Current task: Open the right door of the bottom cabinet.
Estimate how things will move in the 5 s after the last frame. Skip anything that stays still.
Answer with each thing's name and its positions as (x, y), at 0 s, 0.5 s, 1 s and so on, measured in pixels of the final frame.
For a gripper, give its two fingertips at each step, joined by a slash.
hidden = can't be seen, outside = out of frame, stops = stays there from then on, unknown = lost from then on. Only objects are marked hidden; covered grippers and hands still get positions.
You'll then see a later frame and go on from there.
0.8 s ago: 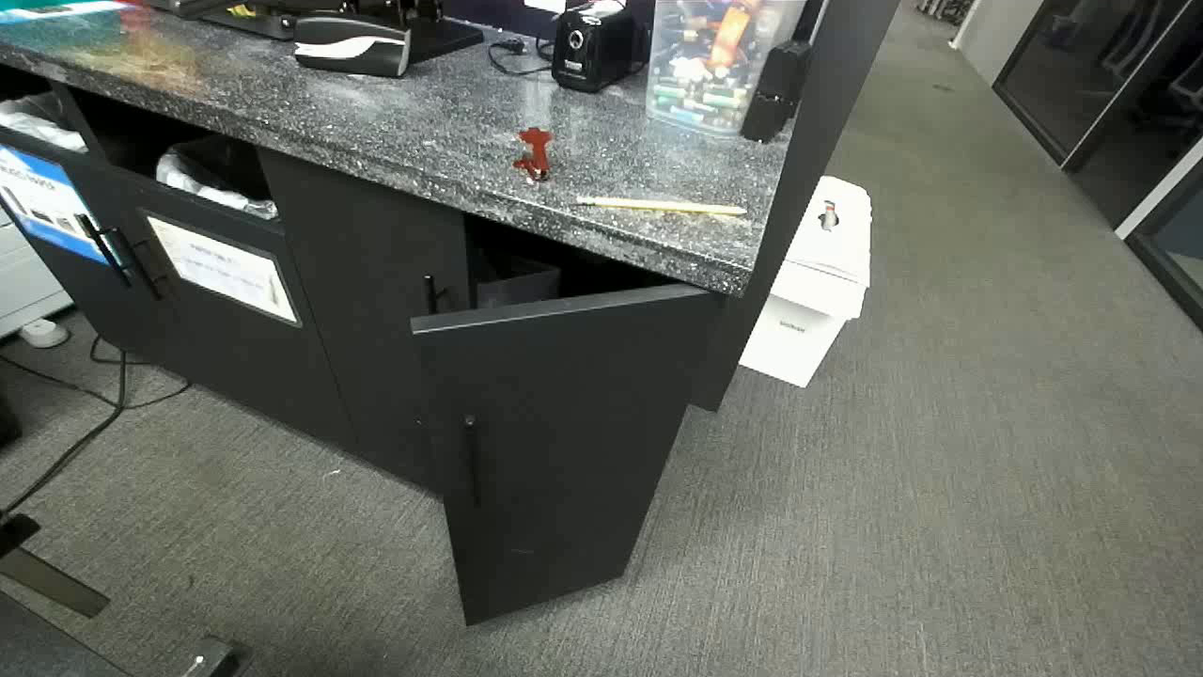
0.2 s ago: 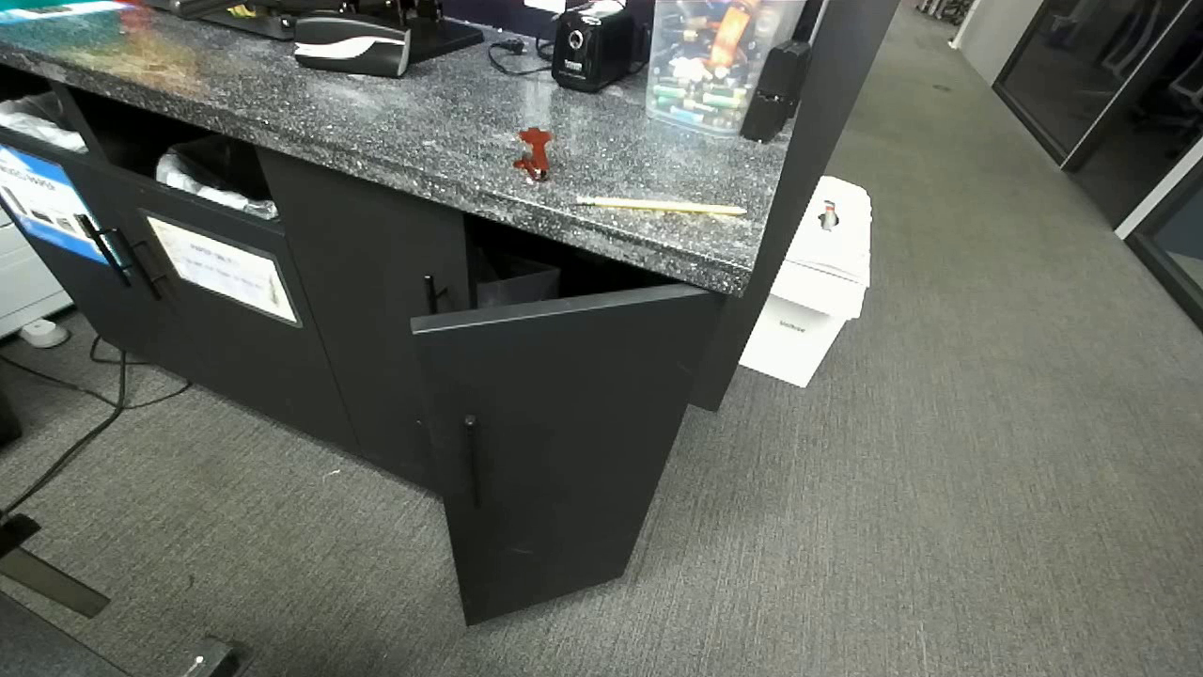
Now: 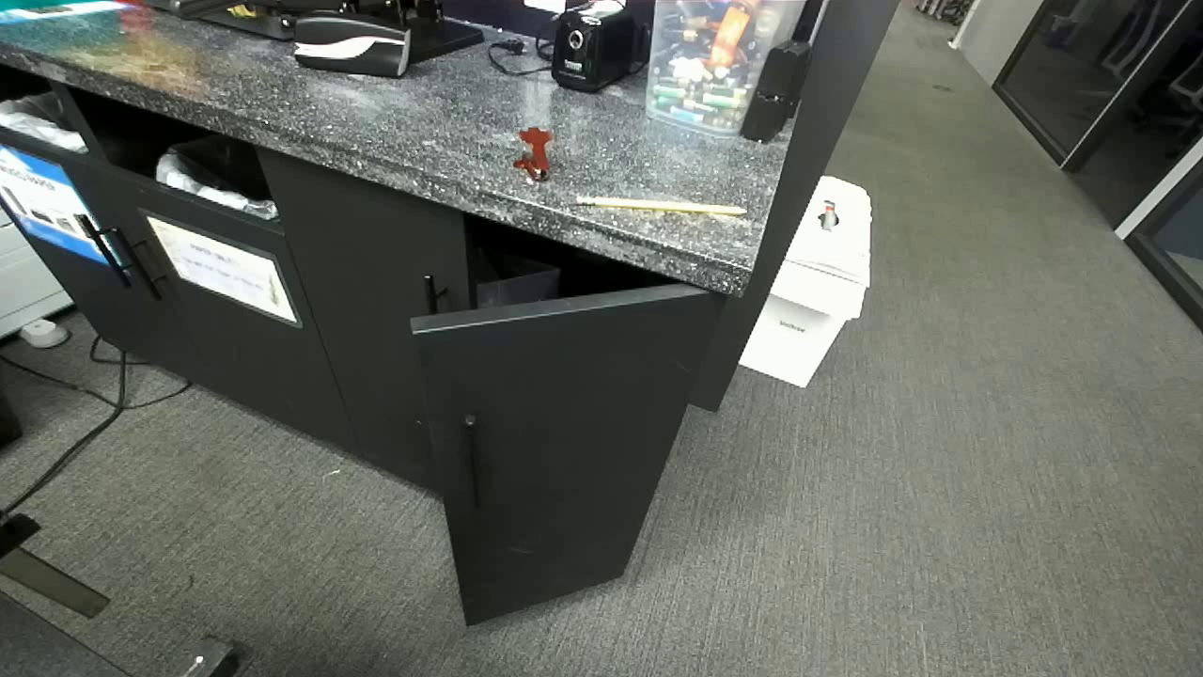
black cabinet door with bar handle: (393, 344) (393, 344) (393, 344) (393, 344) (393, 344) (393, 344) (393, 344) (392, 345) (386, 349) (354, 363) (347, 367)
gripper: outside outside (196, 101)/(98, 32) (379, 252)/(319, 206) (417, 348)/(367, 312) (437, 345)/(390, 324) (461, 329)/(426, 315) (445, 340)/(435, 336) (425, 353)/(416, 349) (313, 391)/(304, 386) (3, 354)/outside

